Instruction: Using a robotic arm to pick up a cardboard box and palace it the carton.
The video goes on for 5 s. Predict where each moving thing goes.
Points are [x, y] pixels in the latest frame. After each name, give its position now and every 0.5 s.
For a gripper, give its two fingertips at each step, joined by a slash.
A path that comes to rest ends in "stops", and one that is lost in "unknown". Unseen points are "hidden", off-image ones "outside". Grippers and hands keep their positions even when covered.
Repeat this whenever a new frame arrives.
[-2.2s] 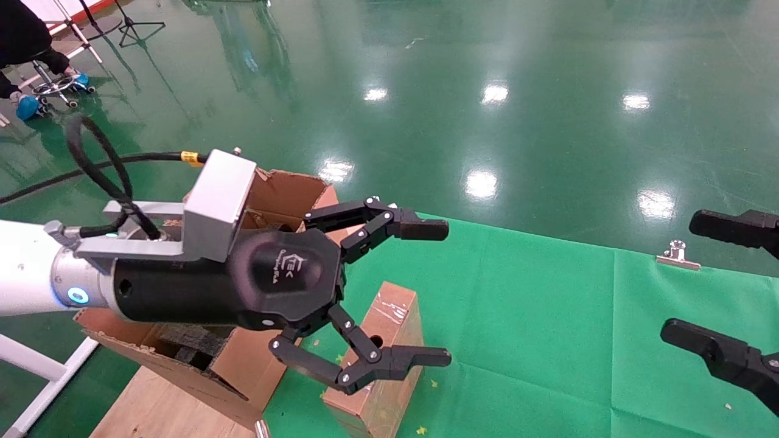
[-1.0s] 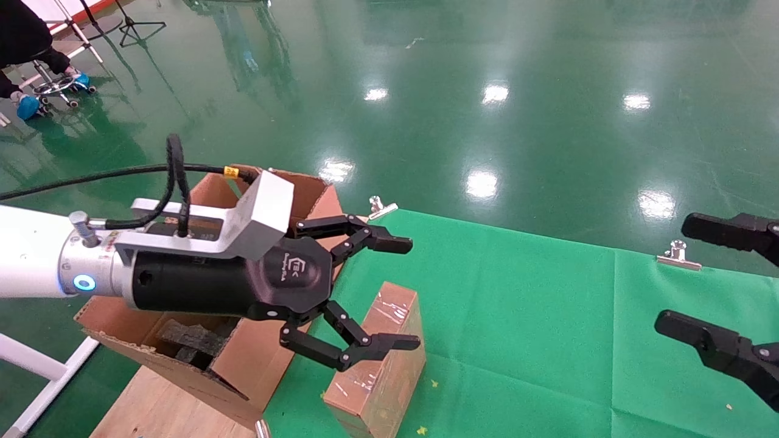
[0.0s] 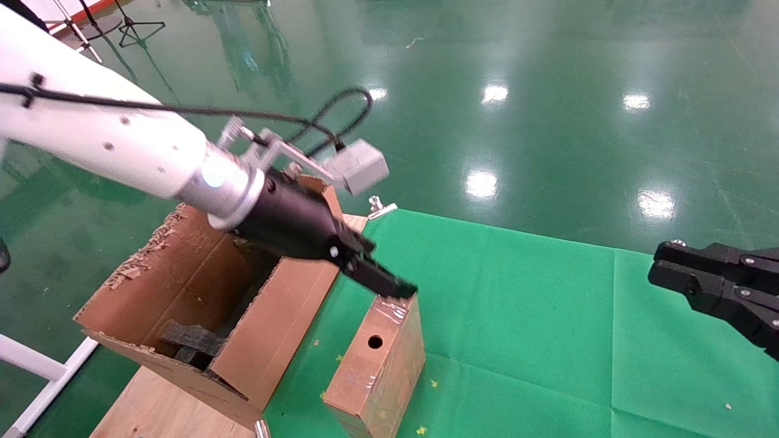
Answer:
small taped cardboard box: [375, 363] [375, 363] [375, 363] [376, 363] [335, 323] [263, 258] [192, 192] [177, 243] [184, 267] [186, 273] [199, 283]
robot's left gripper: [417, 298]/[388, 259] [414, 353]/[386, 310] [410, 368]/[385, 321] [411, 367]/[386, 322] [411, 361]/[391, 327] [372, 246]/[362, 233] [224, 133]/[214, 125] [187, 219]/[178, 213] [186, 237]/[176, 232] [188, 246]/[179, 241] [190, 247]/[176, 239]

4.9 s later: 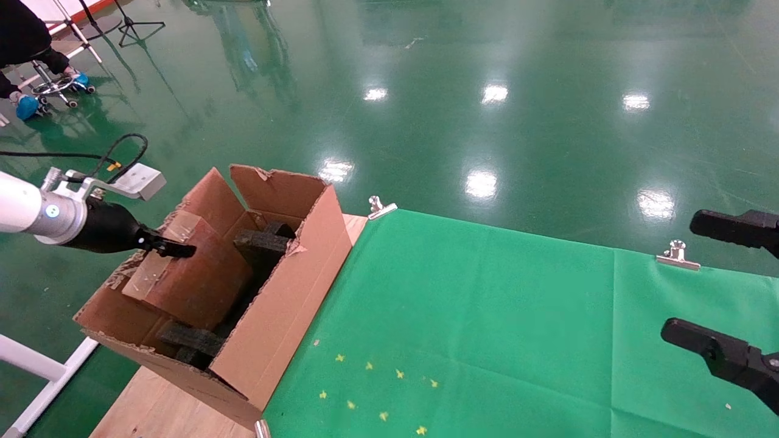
small taped cardboard box: [187, 273] [232, 315] stops
robot's left gripper: [189, 247]/[177, 239] [201, 236]/[180, 223] [224, 198]/[197, 178] [271, 196]/[245, 171] [345, 207]/[326, 172] [392, 232]/[378, 182] [426, 288]/[419, 209] [435, 364]/[439, 246] [435, 354]/[437, 242] [435, 349]/[437, 239] [435, 347]/[436, 238]

